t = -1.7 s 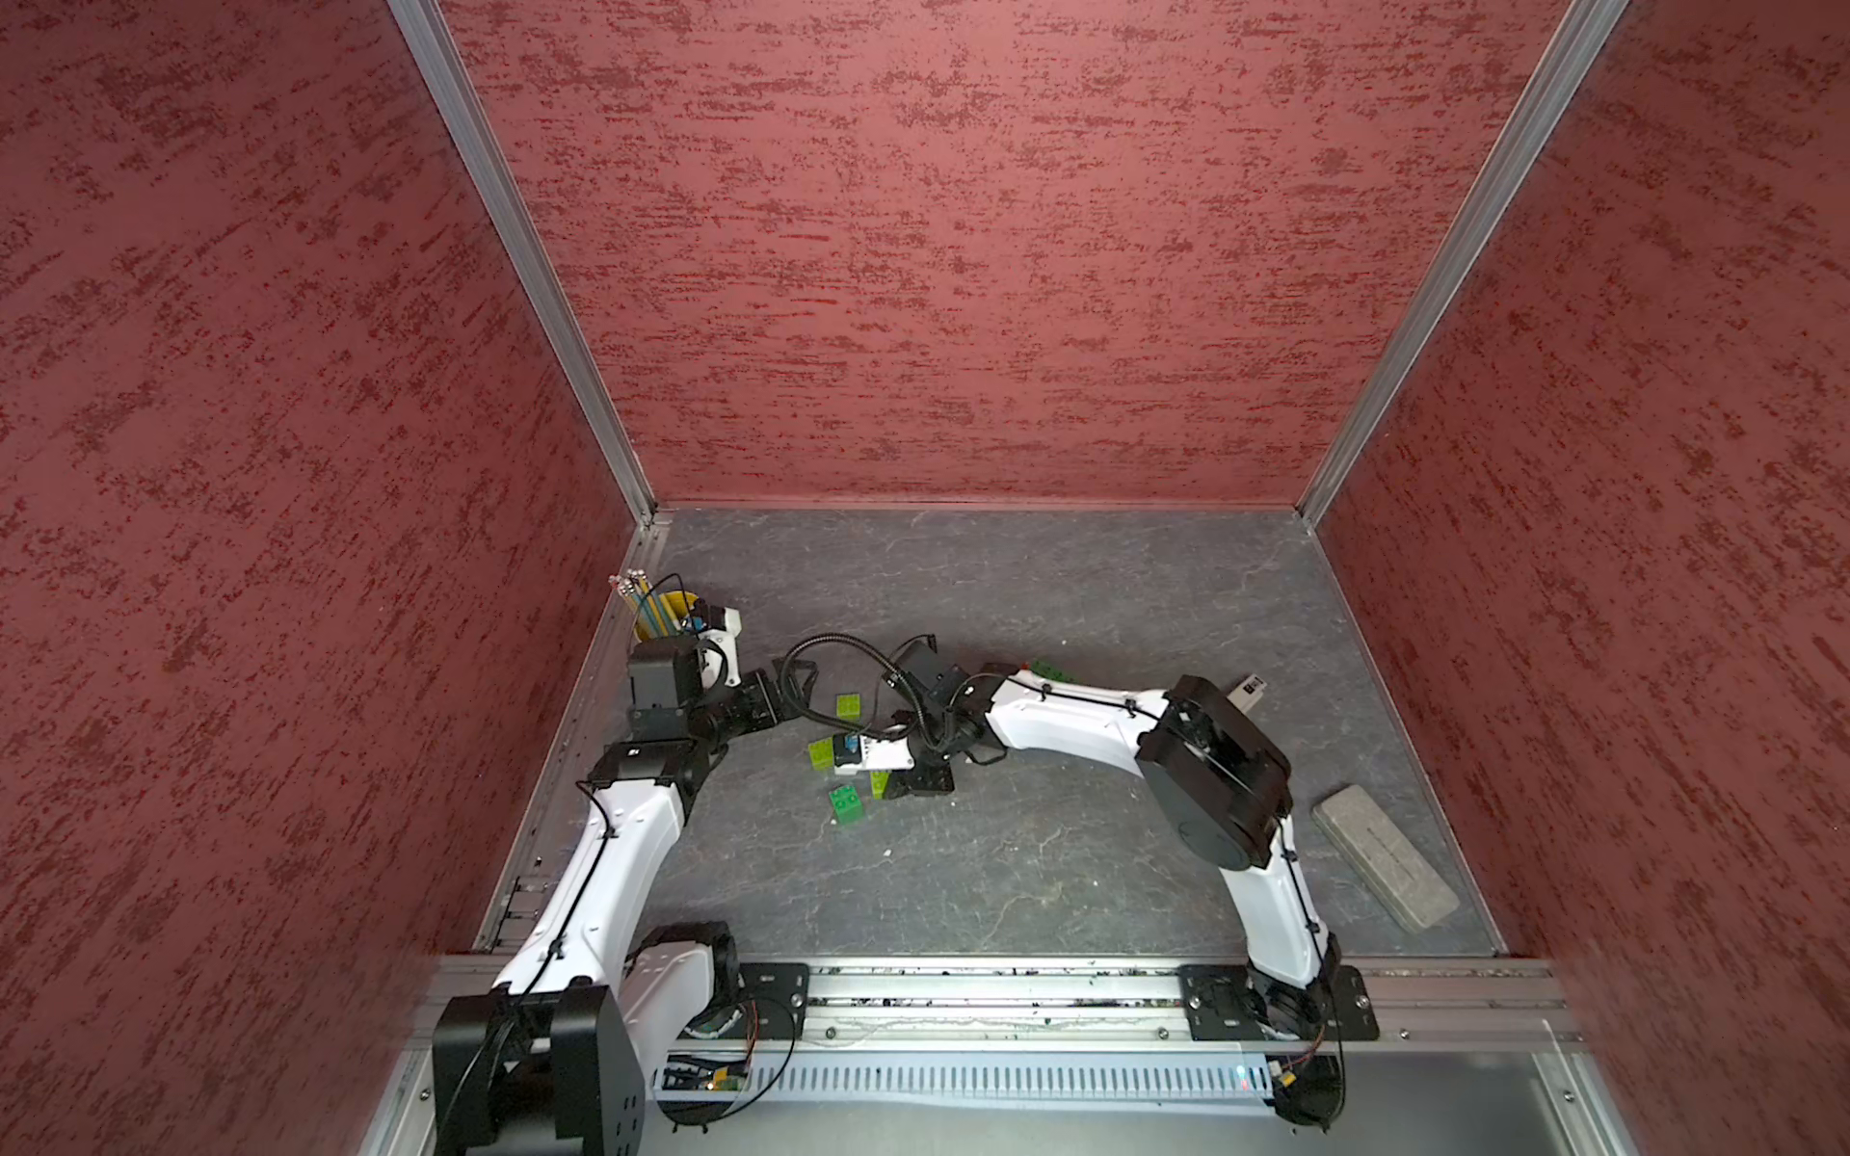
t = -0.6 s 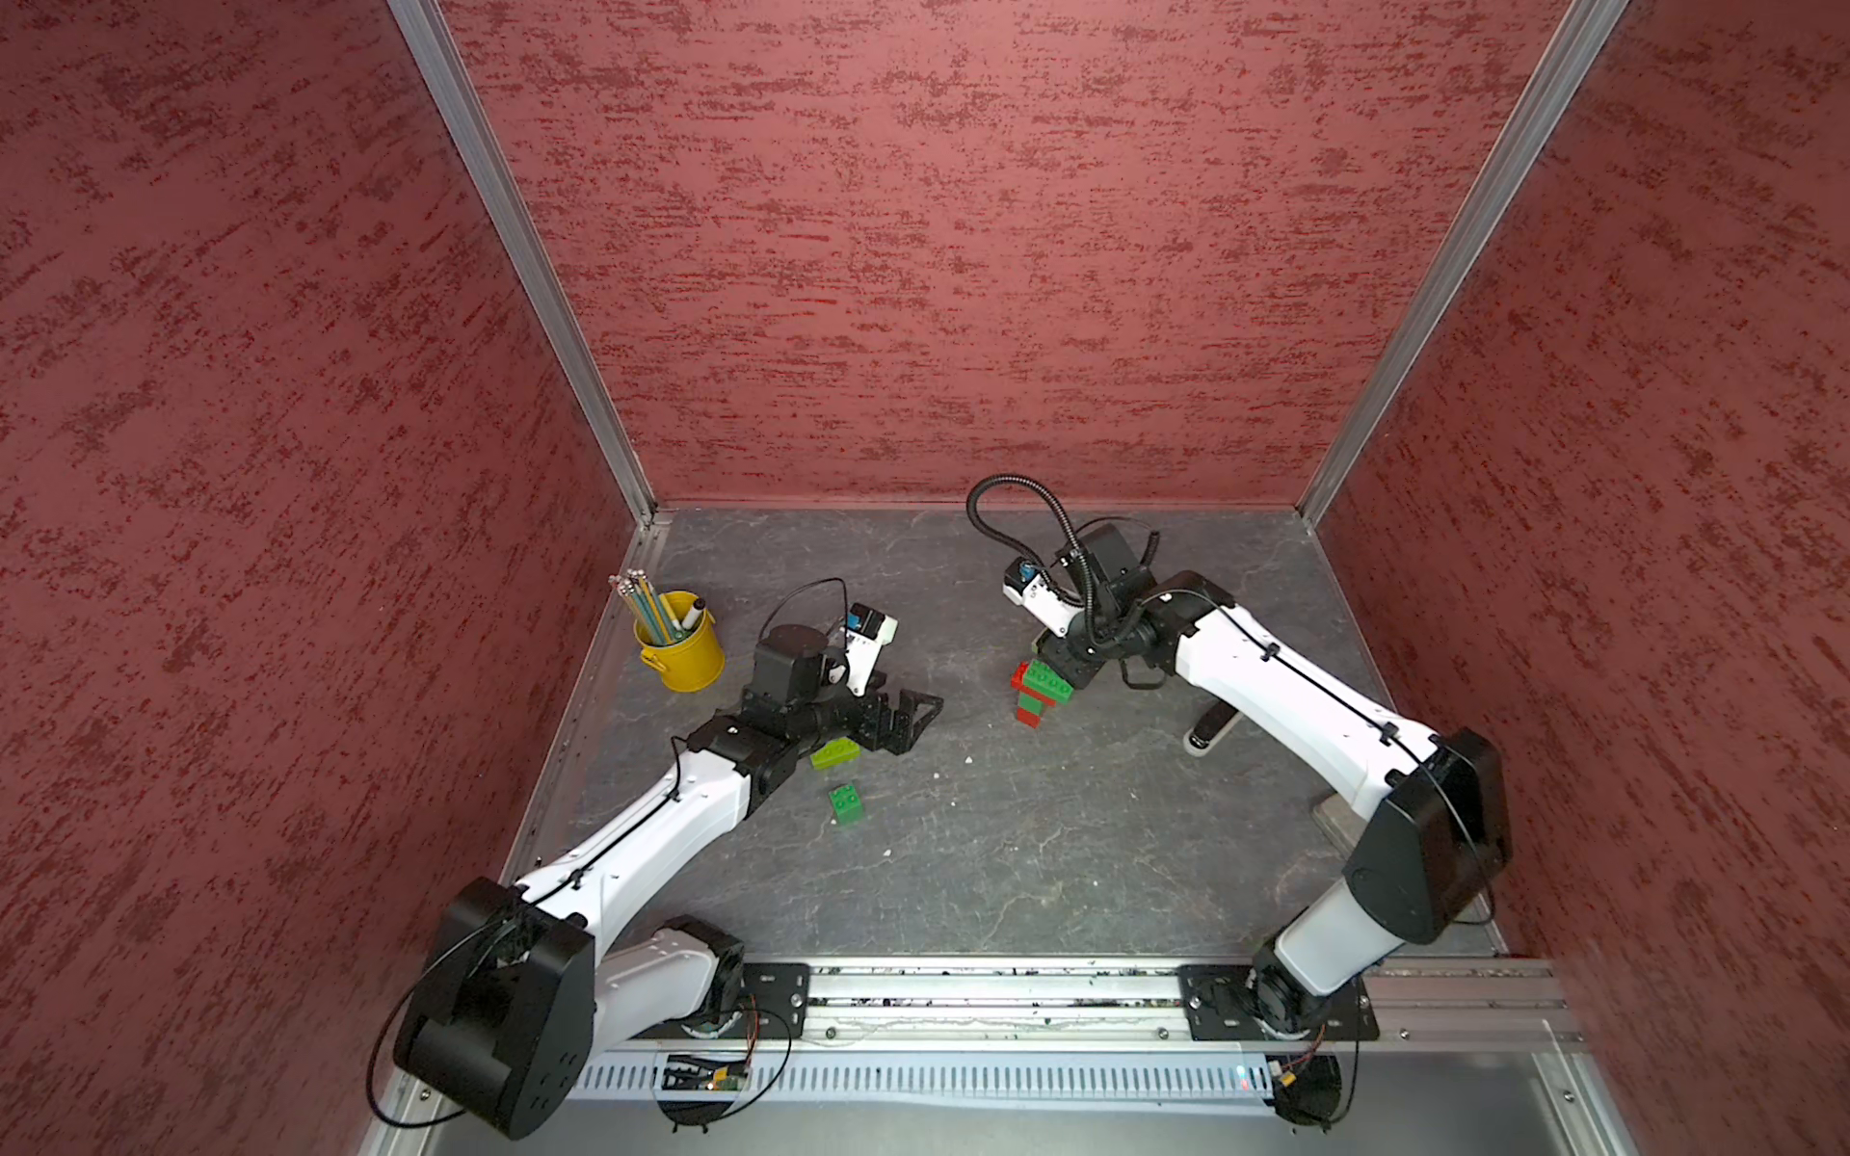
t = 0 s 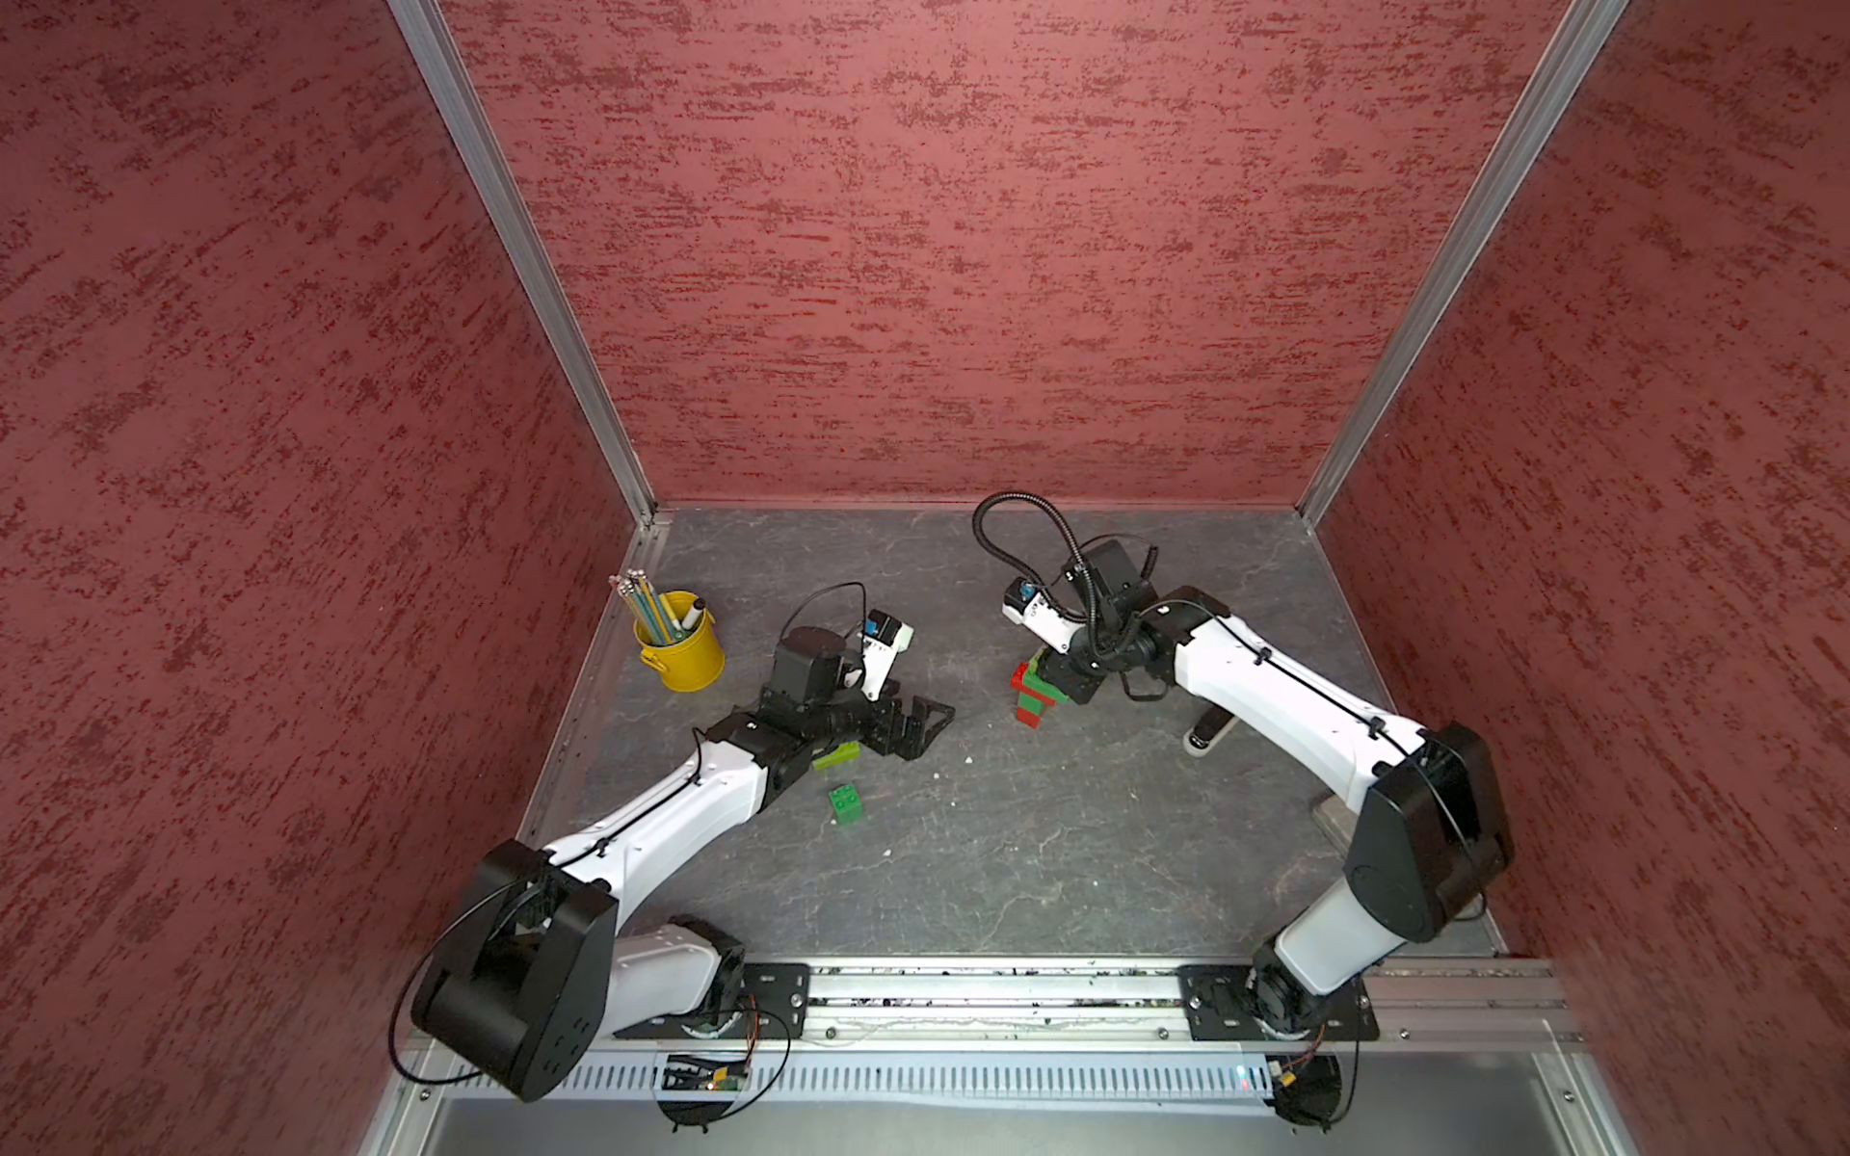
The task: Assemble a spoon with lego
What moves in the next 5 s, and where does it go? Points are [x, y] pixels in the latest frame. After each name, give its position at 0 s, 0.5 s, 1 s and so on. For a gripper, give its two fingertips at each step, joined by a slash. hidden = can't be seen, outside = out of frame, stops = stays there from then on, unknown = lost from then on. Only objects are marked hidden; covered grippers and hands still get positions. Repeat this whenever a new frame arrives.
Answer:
robot's left gripper: [901, 687]/[952, 714] [902, 687]/[954, 714] [902, 688]/[954, 714] [901, 689]/[953, 715] [899, 691]/[951, 717] [894, 693]/[948, 719] [889, 690]/[943, 717] [884, 695]/[939, 721] [856, 700]/[919, 718] [827, 695]/[896, 731] [823, 783]/[859, 841]
robot's right gripper: [1042, 675]/[1054, 657] [1039, 678]/[1052, 660] [1037, 678]/[1049, 660] [1037, 681]/[1049, 663] [1036, 684]/[1047, 666] [1036, 705]/[1056, 673] [1046, 700]/[1073, 654] [1059, 702]/[1087, 654] [1066, 712]/[1099, 654] [1085, 661]/[1141, 619] [1112, 627]/[1174, 602]

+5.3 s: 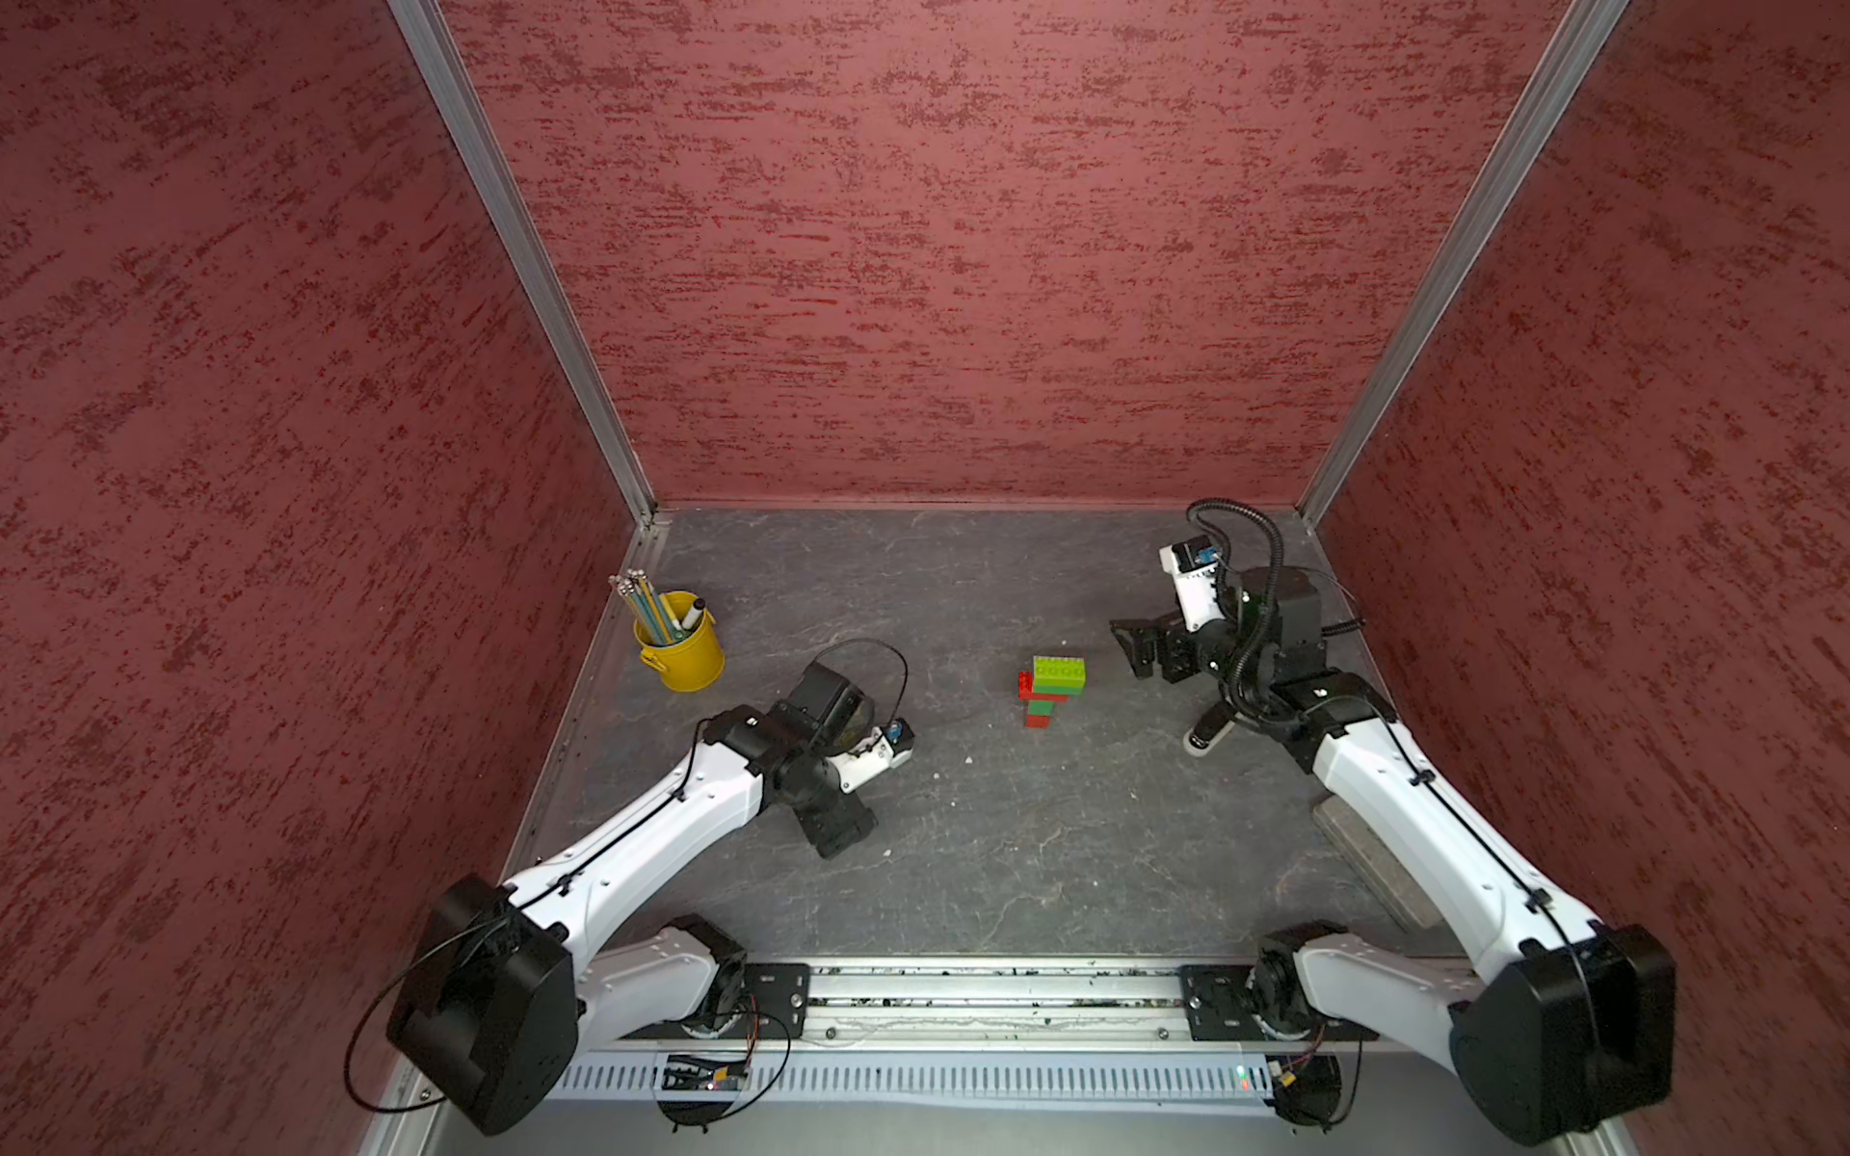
robot's left gripper: [833, 780]/[862, 835] [840, 782]/[864, 826] [842, 785]/[861, 818] [847, 785]/[860, 809] [850, 785]/[861, 805] [906, 700]/[915, 723] [974, 666]/[978, 689] [1001, 652]/[1003, 675] [1008, 649]/[1009, 672] stops
robot's right gripper: [1112, 625]/[1174, 601] [1111, 627]/[1173, 603] [1110, 629]/[1172, 605] [1110, 629]/[1171, 605] [1107, 630]/[1168, 608] [1121, 652]/[1152, 676] [1105, 662]/[1114, 697] [1086, 655]/[1090, 690] [1064, 659]/[1066, 692] stops

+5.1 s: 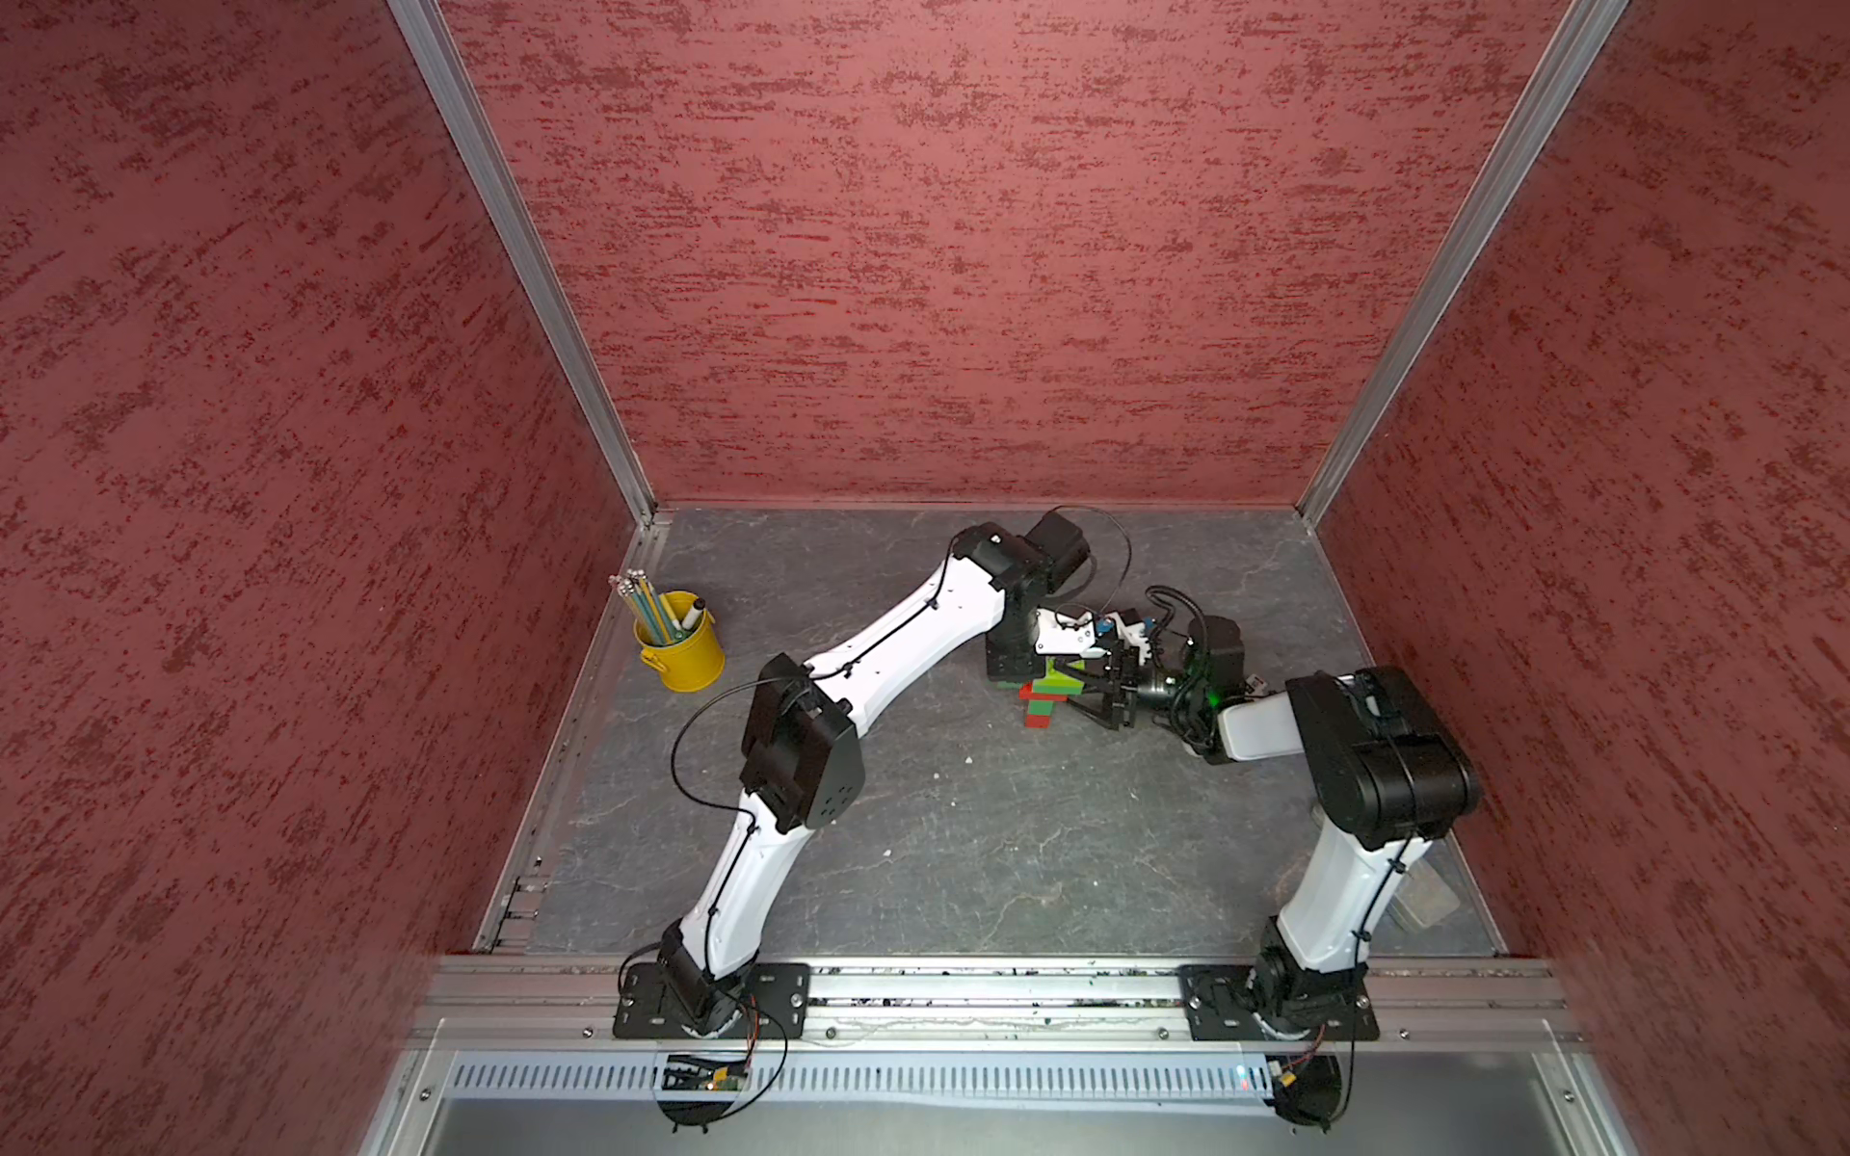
robot's left gripper: [1019, 656]/[1020, 679] [1024, 655]/[1025, 678] [1027, 658]/[1028, 681] [1030, 662]/[1030, 684] [1030, 660]/[1030, 683] [1030, 659]/[1028, 681] [1029, 656]/[1025, 678] [1024, 651]/[1021, 673] [1020, 648]/[1017, 670] [975, 653]/[975, 675] [934, 724]/[936, 745]

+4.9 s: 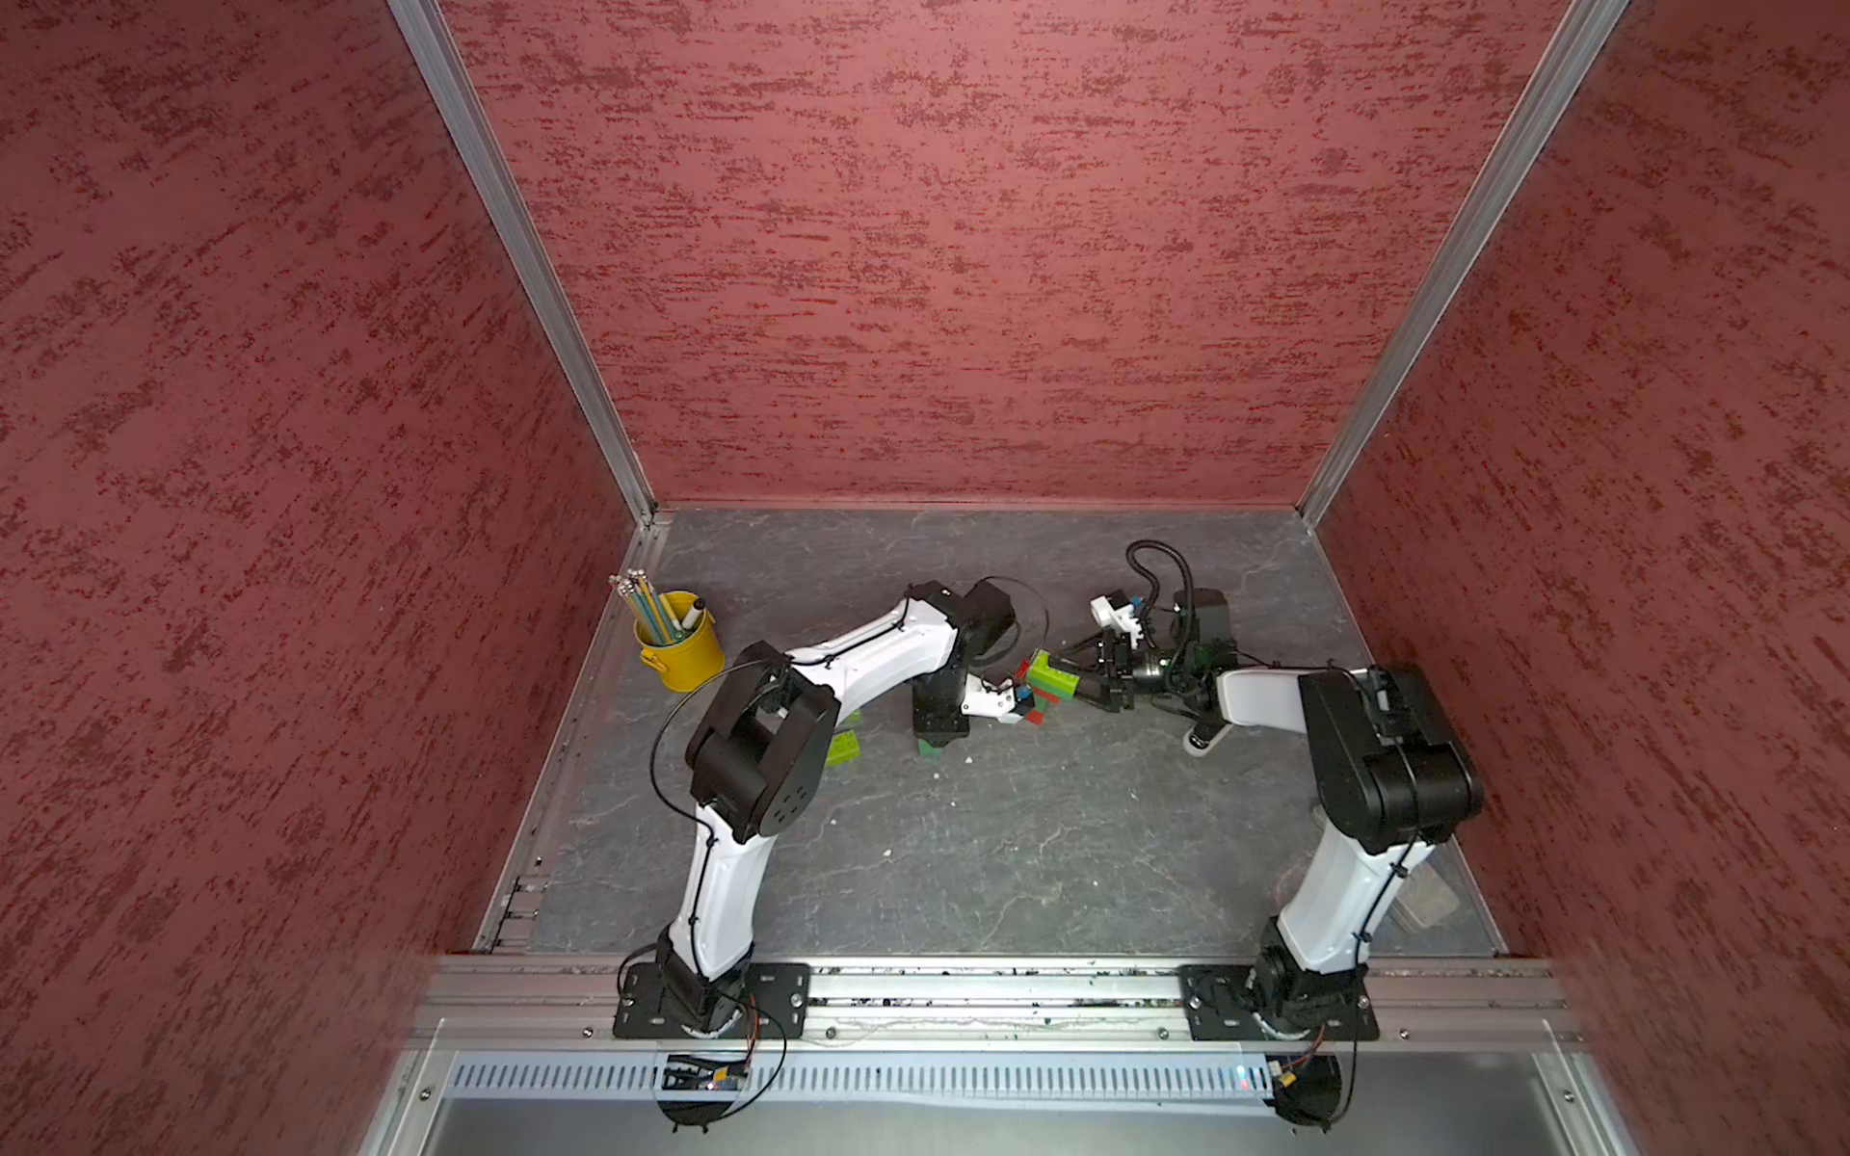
robot's right gripper: [1048, 662]/[1054, 683] [1048, 662]/[1054, 683] [1047, 659]/[1057, 685] [1048, 654]/[1060, 682] [1051, 650]/[1063, 679] [1053, 649]/[1066, 679] [1068, 644]/[1080, 675] [1069, 643]/[1081, 675] [1072, 657]/[1085, 689] [1076, 683]/[1088, 719] [1056, 666]/[1063, 706]

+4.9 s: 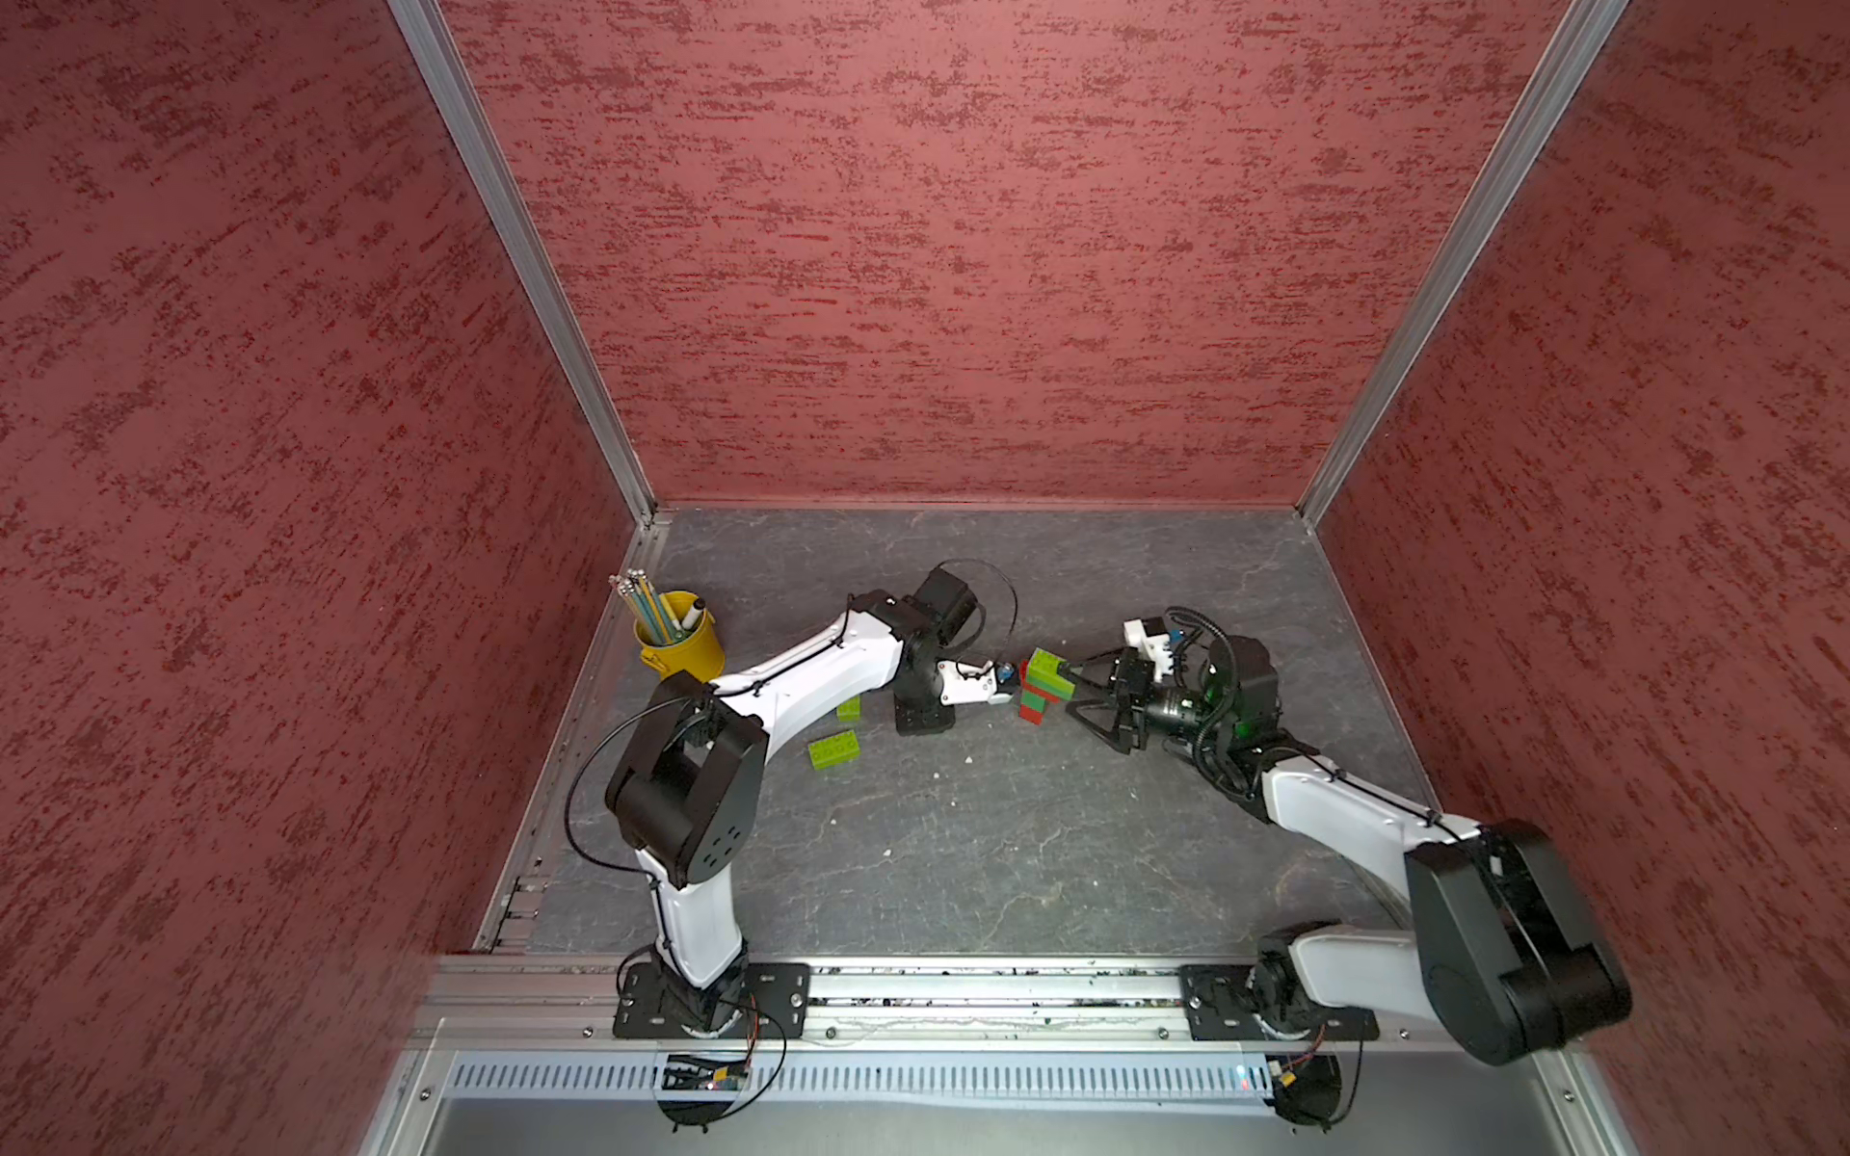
robot's left gripper: [935, 706]/[937, 729] [931, 705]/[934, 728] [929, 703]/[932, 726] [931, 699]/[934, 722] [969, 650]/[976, 674] [999, 656]/[1007, 679] [1007, 655]/[1016, 677] [1012, 662]/[1021, 684] stops
robot's right gripper: [1057, 669]/[1064, 707] [1053, 654]/[1060, 694] [1066, 652]/[1075, 691] [1068, 649]/[1083, 683] [1080, 672]/[1097, 698] [1075, 651]/[1085, 671] [1071, 651]/[1079, 669] stops

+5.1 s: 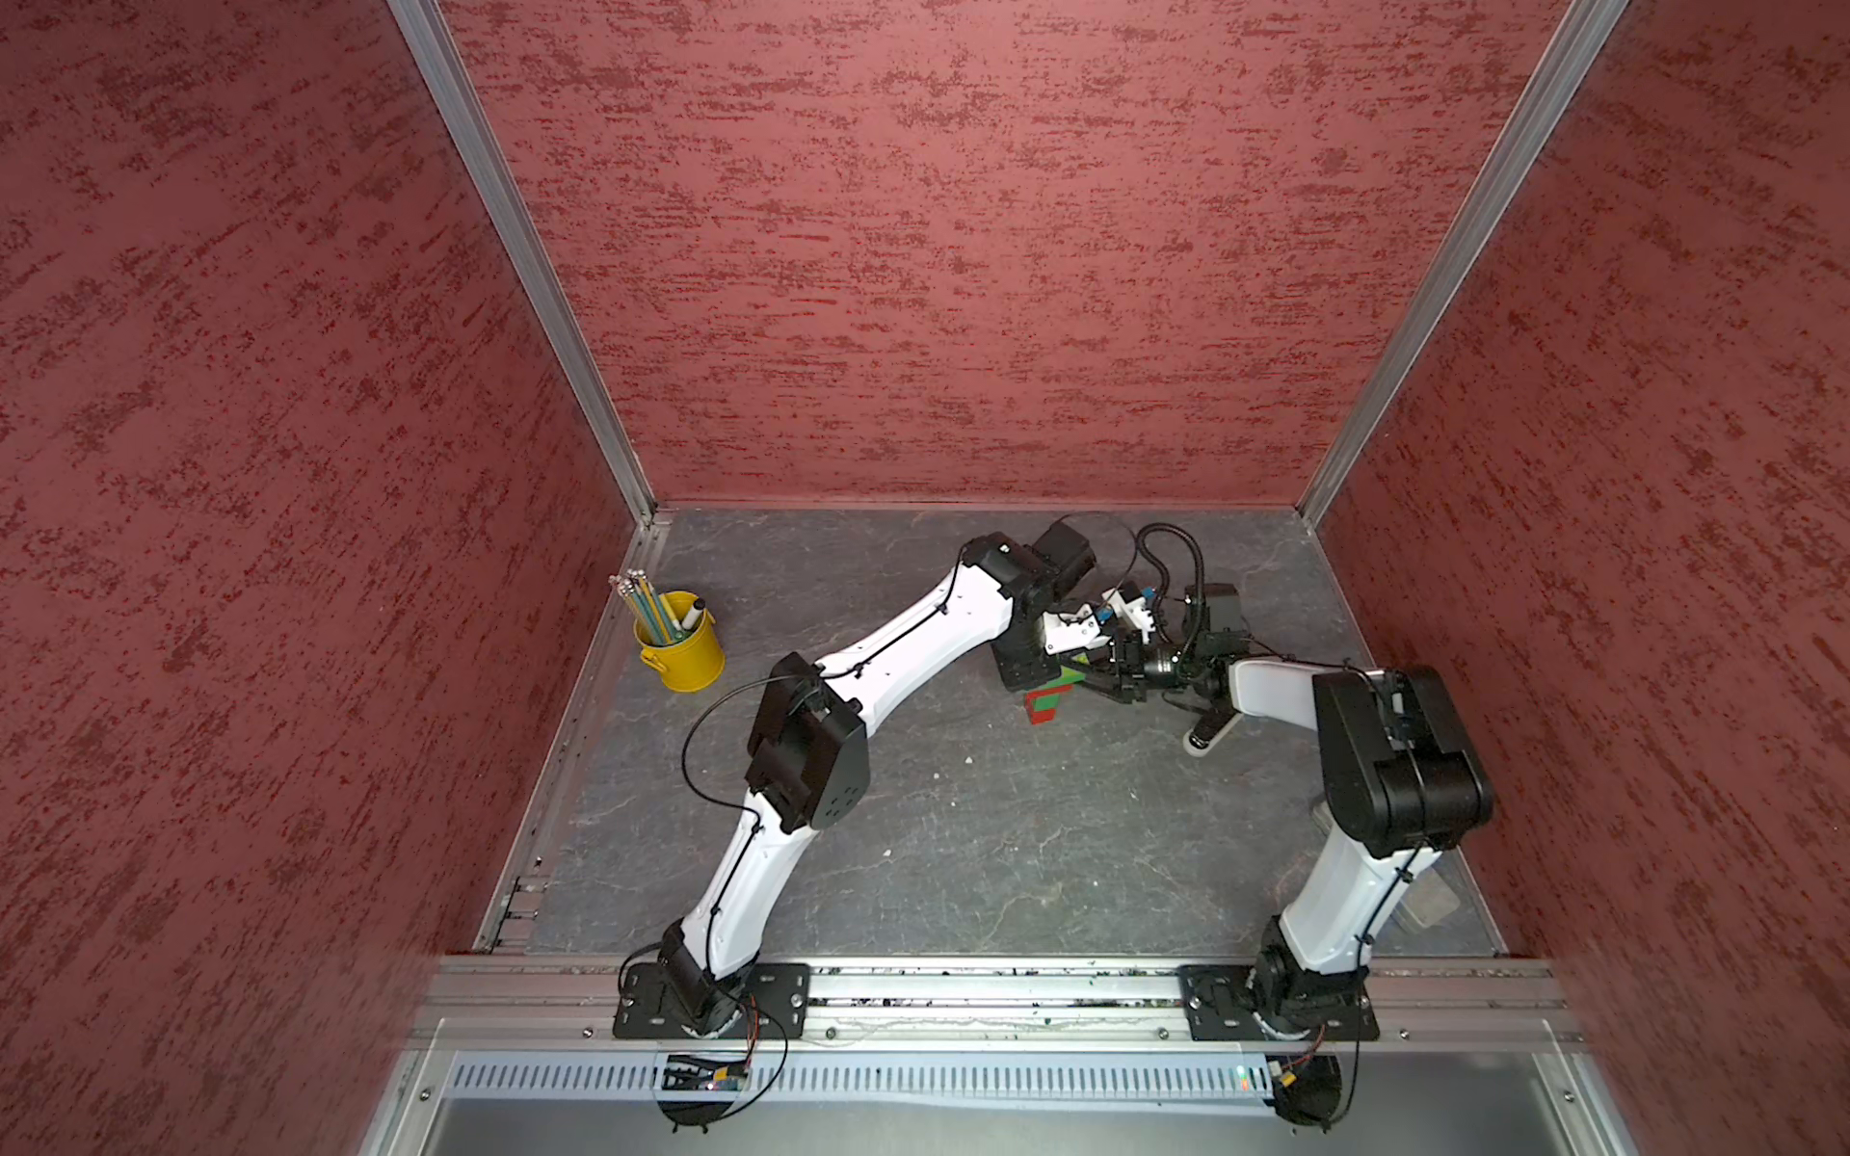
lime green lego brick: hidden hidden hidden hidden hidden [835, 749] [835, 749] [837, 749] [840, 749] [861, 757] [939, 798]
robot's left gripper: [1023, 663]/[1031, 685] [1023, 664]/[1031, 686] [1023, 664]/[1031, 686] [1021, 658]/[1032, 689] [1018, 639]/[1037, 689] [1016, 626]/[1037, 683] [949, 586]/[993, 637] [796, 749]/[863, 744] [805, 759]/[867, 735] [839, 757]/[884, 747] [911, 792]/[973, 796]
robot's right gripper: [1059, 660]/[1066, 675] [1059, 660]/[1065, 675] [1059, 661]/[1065, 675] [1058, 661]/[1065, 676] [1056, 659]/[1064, 678] [1064, 650]/[1073, 673] [1105, 614]/[1137, 634] [1124, 564]/[1168, 581] stops

